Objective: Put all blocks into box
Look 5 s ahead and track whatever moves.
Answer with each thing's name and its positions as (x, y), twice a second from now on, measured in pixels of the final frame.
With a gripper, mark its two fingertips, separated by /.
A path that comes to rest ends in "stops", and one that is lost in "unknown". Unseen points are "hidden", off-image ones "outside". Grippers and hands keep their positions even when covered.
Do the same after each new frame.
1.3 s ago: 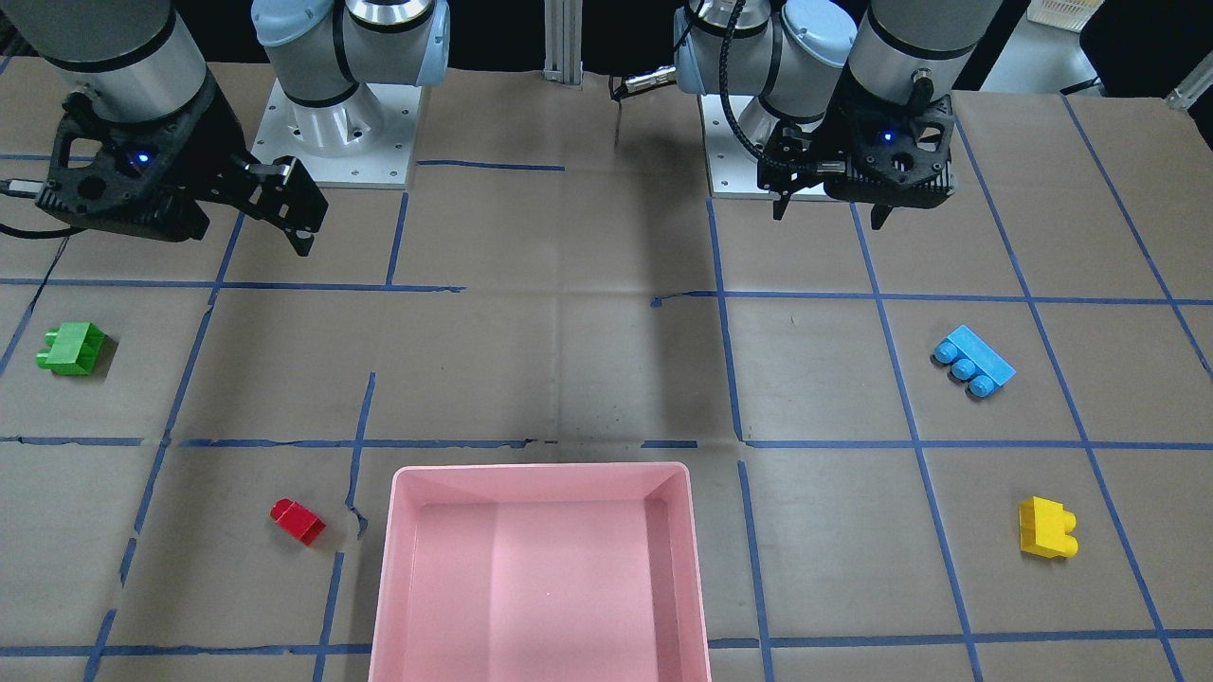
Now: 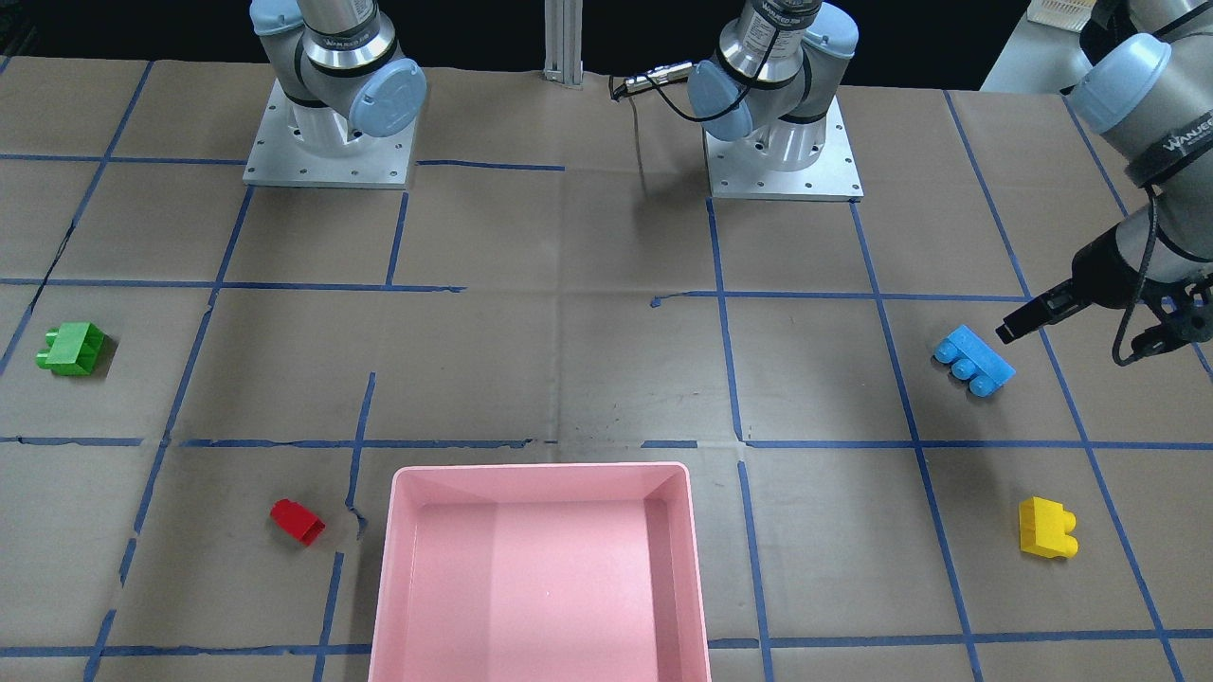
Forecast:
green block: (72, 349) (72, 349) (72, 349) (71, 350) (66, 353) (55, 355) (44, 356) (11, 333) (51, 363) (126, 417) (229, 474)
blue block: (972, 360) (972, 360) (972, 360) (974, 357) (958, 363) (902, 389) (847, 415) (675, 479) (603, 531) (581, 576) (575, 591)
robot's left gripper: (1050, 312)/(998, 336) (1038, 351)/(992, 378) (1006, 362)/(961, 388) (1000, 358)/(958, 384) (989, 355)/(962, 374) (965, 385)/(936, 407) (861, 417)/(834, 450) (700, 467)/(673, 510) (607, 547)/(579, 595) (604, 553)/(562, 619) (704, 527)/(647, 580)
robot's right gripper: outside (21, 293)/outside (76, 327)/(9, 321) (94, 349)/(31, 343) (99, 349)/(39, 344) (93, 350)/(51, 346) (67, 355)/(21, 351) (11, 347)/outside (57, 354)/outside (168, 405)/(105, 400) (222, 447)/(159, 443)

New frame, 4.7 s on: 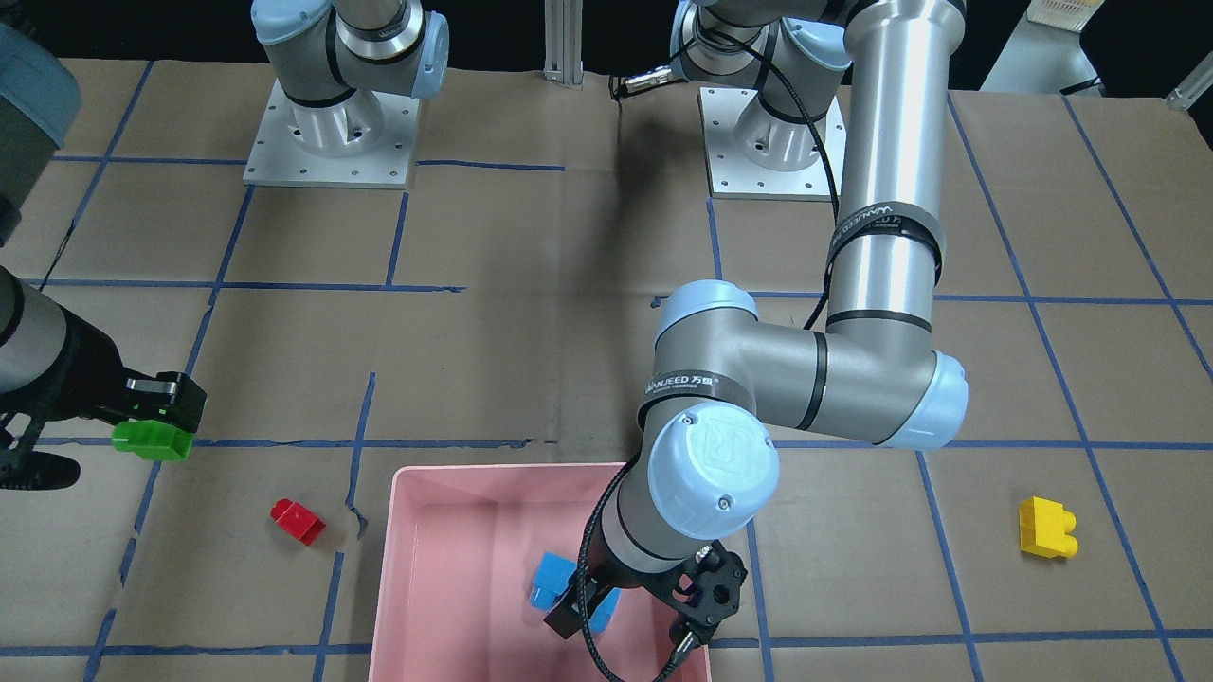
green block: (152, 436) (267, 493) (382, 549) (446, 577) (483, 589) stops
yellow block: (1046, 527) (1046, 527) (1046, 527) (1046, 527) (1046, 527) (1046, 527) (1046, 527) (1045, 522) (1043, 517) (938, 539) (781, 575)
robot's left gripper: (615, 543)/(566, 610) (776, 521)/(715, 565) (972, 512)/(902, 530) (1060, 503)/(986, 494) (1084, 518)/(1010, 490) (1088, 531)/(1016, 501) (1083, 541)/(1013, 512) (1069, 543)/(1010, 519) (1069, 530)/(1023, 516) (1004, 508)/(958, 509) (831, 547)/(788, 568)
robot's right gripper: (193, 421)/(131, 417) (242, 467)/(178, 463) (384, 537)/(320, 534) (510, 564)/(453, 564) (532, 567)/(449, 567) (503, 550)/(412, 548) (361, 493)/(257, 507) (269, 434)/(170, 463) (291, 443)/(205, 473) (311, 478)/(233, 516) (323, 499)/(251, 539)

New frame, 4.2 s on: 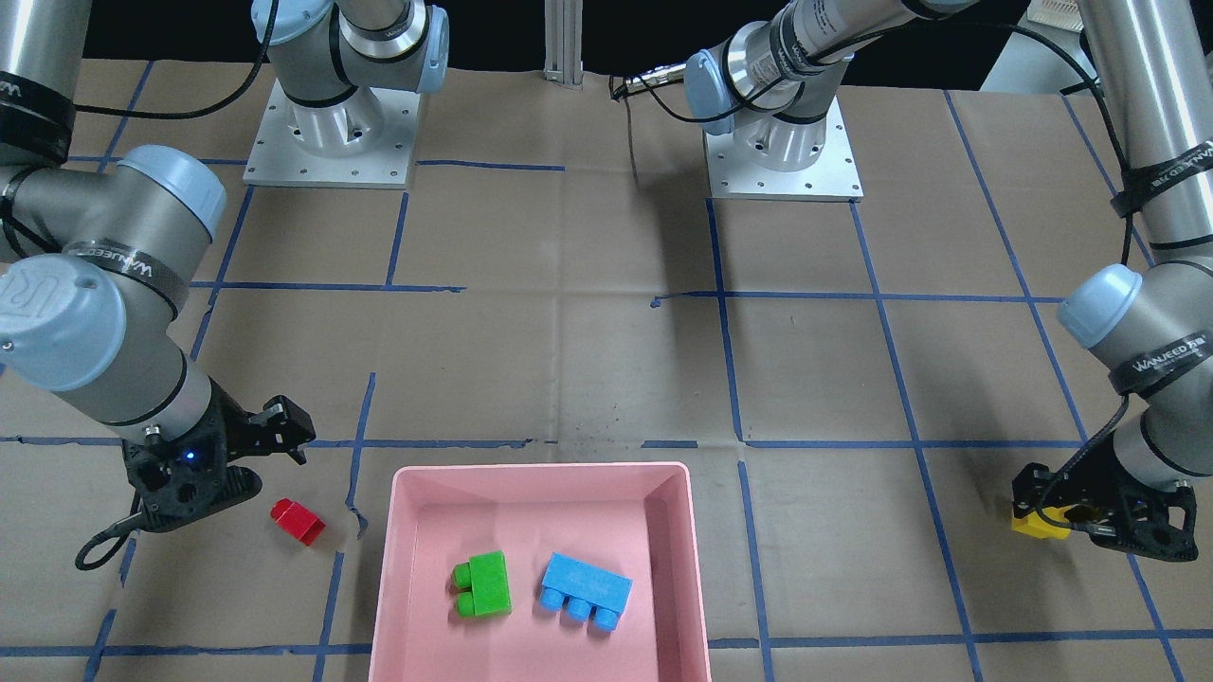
yellow block: (1042, 515) (886, 551) (729, 587) (601, 616) (560, 637) (556, 655) (553, 667) stops
red block: (296, 519) (296, 519) (296, 519) (296, 519) (281, 530) (259, 547) (255, 565) (288, 582) (392, 590) (496, 598) (520, 599)
robot's left gripper: (1062, 521)/(1016, 512) (953, 511)/(907, 519) (767, 569)/(725, 598) (621, 602)/(585, 647) (588, 586)/(540, 648) (651, 566)/(588, 614) (803, 488)/(718, 501) (854, 330)/(766, 319) (837, 221)/(748, 200) (861, 192)/(772, 176) (895, 209)/(801, 197)
robot's right gripper: (300, 456)/(216, 489) (316, 488)/(240, 528) (325, 501)/(254, 542) (323, 508)/(260, 544) (308, 520)/(275, 539) (292, 534)/(264, 549) (258, 552)/(224, 566) (316, 570)/(277, 576) (452, 582)/(417, 579) (541, 599)/(468, 591) (539, 596)/(454, 591)

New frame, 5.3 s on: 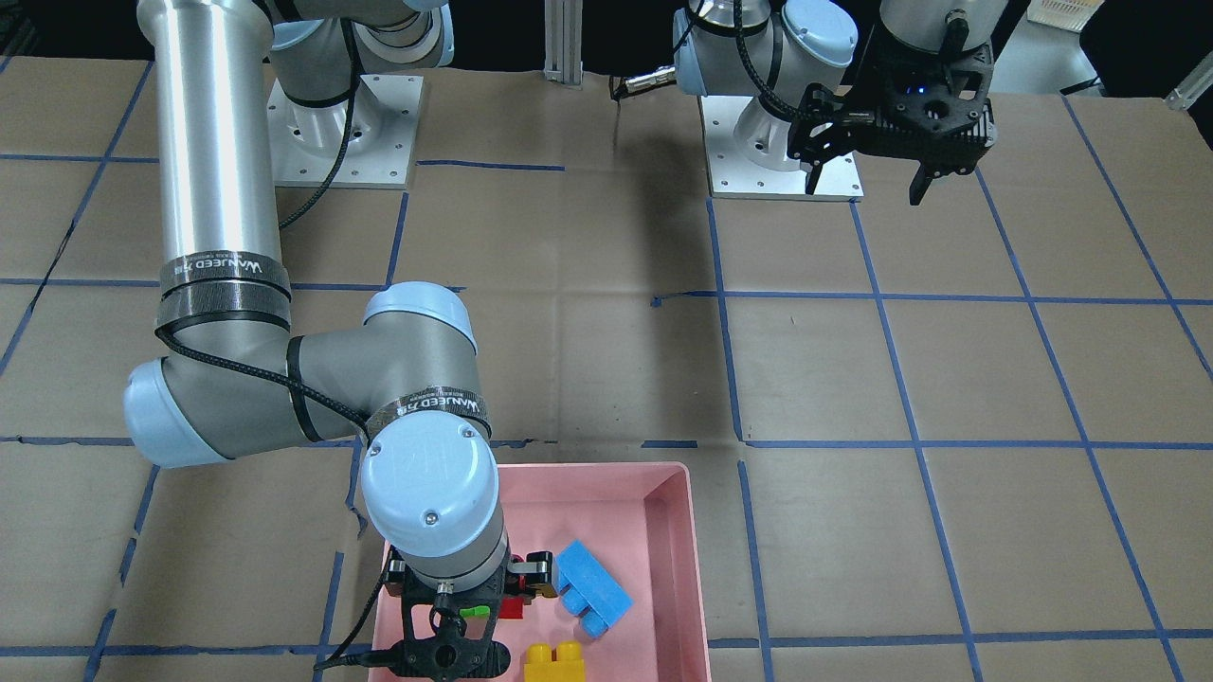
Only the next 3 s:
red block: (510, 597) (500, 601) (499, 607) (518, 614) (537, 621) (550, 625) (550, 625)
robot's left gripper: (905, 202)/(810, 193) (903, 199)/(809, 192) (895, 210)/(803, 205) (880, 236)/(788, 227) stops
robot's right gripper: (525, 593)/(439, 591) (505, 595)/(417, 602) (515, 598)/(429, 588) (512, 606)/(429, 579) (438, 566)/(345, 541) (311, 445)/(206, 434) (317, 295)/(220, 284)

